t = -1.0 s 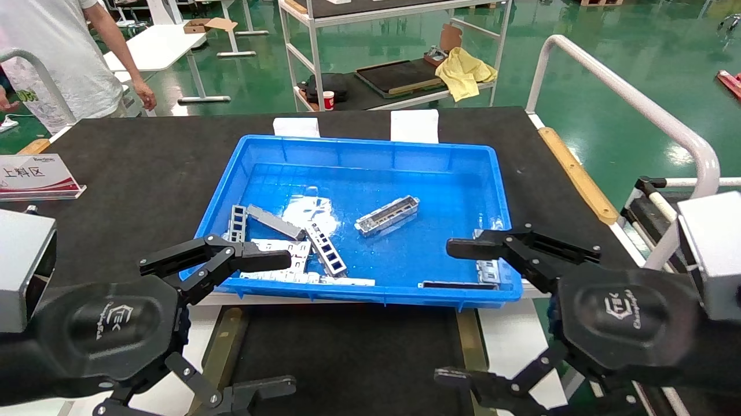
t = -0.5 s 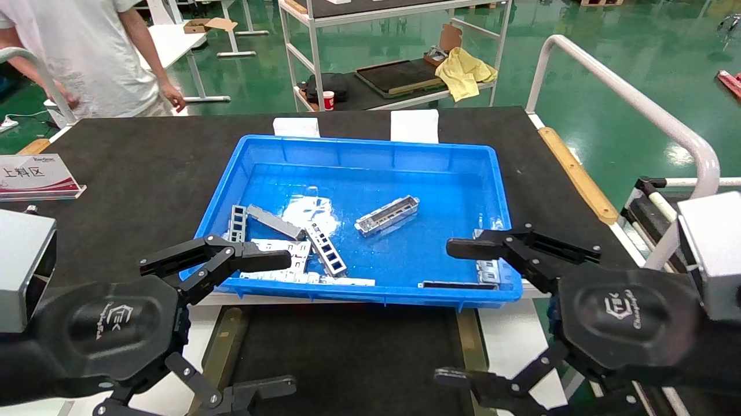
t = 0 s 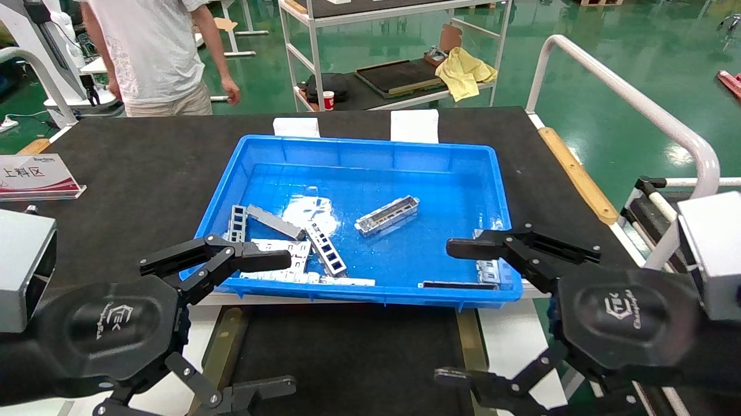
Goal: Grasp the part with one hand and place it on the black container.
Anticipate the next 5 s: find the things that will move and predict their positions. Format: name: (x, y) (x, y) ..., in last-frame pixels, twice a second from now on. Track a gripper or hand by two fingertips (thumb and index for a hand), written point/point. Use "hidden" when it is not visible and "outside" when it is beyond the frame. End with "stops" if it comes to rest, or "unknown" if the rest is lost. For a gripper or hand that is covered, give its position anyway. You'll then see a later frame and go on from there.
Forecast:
gray metal bracket: (387, 216) (387, 216) (387, 216) (387, 216) (387, 216) (387, 216) (388, 216) (394, 218) (391, 173) (454, 172) (421, 328)
hand on the left: (120, 94)/(120, 101) (129, 92)/(127, 100) (138, 88)/(135, 95) (154, 74)/(150, 80) (181, 81)/(177, 88) (183, 82)/(179, 90) (181, 106)/(177, 114) (219, 100)/(216, 109) (279, 97)/(274, 105) (359, 103)/(353, 111) (434, 76)/(428, 84)
hand on the right: (228, 96)/(233, 104) (224, 87)/(228, 95) (220, 80)/(224, 89) (226, 83)/(229, 91) (261, 81)/(265, 90) (264, 81)/(269, 89) (251, 67)/(257, 75) (281, 64)/(284, 71) (317, 64)/(320, 70) outside outside
robot's left gripper: (276, 378)/(275, 274) (299, 350)/(292, 261) (363, 270)/(343, 216) (393, 231)/(369, 195) (387, 239)/(362, 206) (384, 243)/(360, 213) (382, 240)/(365, 220) (382, 232)/(373, 223) (384, 191)/(376, 184) (421, 202)/(414, 191) (400, 353)/(397, 335)
robot's right gripper: (446, 374)/(446, 245) (446, 374)/(446, 245) (446, 374)/(446, 245) (446, 374)/(446, 245) (446, 374)/(446, 245) (442, 370)/(443, 247) (430, 348)/(433, 260) (421, 317)/(423, 284) (420, 304)/(421, 296) stops

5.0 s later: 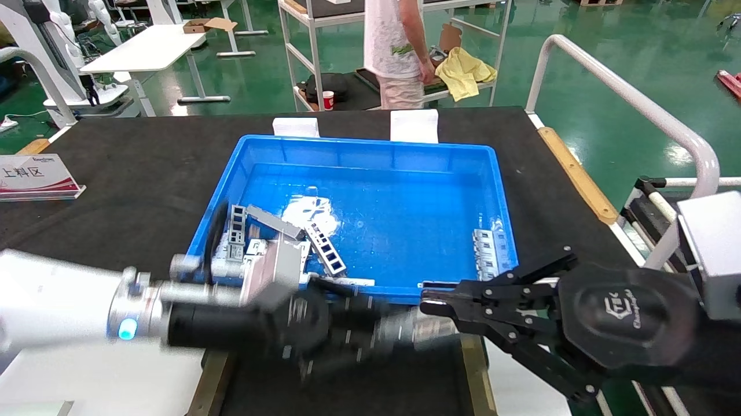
gray metal bracket: (421, 328) hidden (374, 387) (364, 362) (362, 355) (359, 362) stops
hand on the left: (434, 76)/(428, 84) (462, 49)/(464, 55) outside outside (289, 1)/(285, 2) outside (190, 21)/(186, 24) outside outside outside outside
hand on the right: outside outside (398, 75)/(394, 82) (362, 12)/(359, 17) (295, 1)/(288, 3) outside outside outside outside outside outside
robot's left gripper: (400, 353)/(397, 335) outside (366, 409)/(357, 404) (362, 383)/(352, 382) (361, 378)/(351, 379) (359, 384)/(348, 385) (363, 388)/(344, 390) (371, 409)/(339, 395) outside/(351, 409) outside/(351, 398) outside/(341, 372)
robot's right gripper: (420, 303)/(421, 297) (420, 303)/(421, 297) (420, 303)/(421, 297) (420, 303)/(421, 297) (420, 303)/(421, 297) (420, 304)/(421, 296) (421, 317)/(423, 284) (430, 348)/(432, 261) (442, 369)/(443, 247) (446, 374)/(446, 245) (446, 374)/(446, 245)

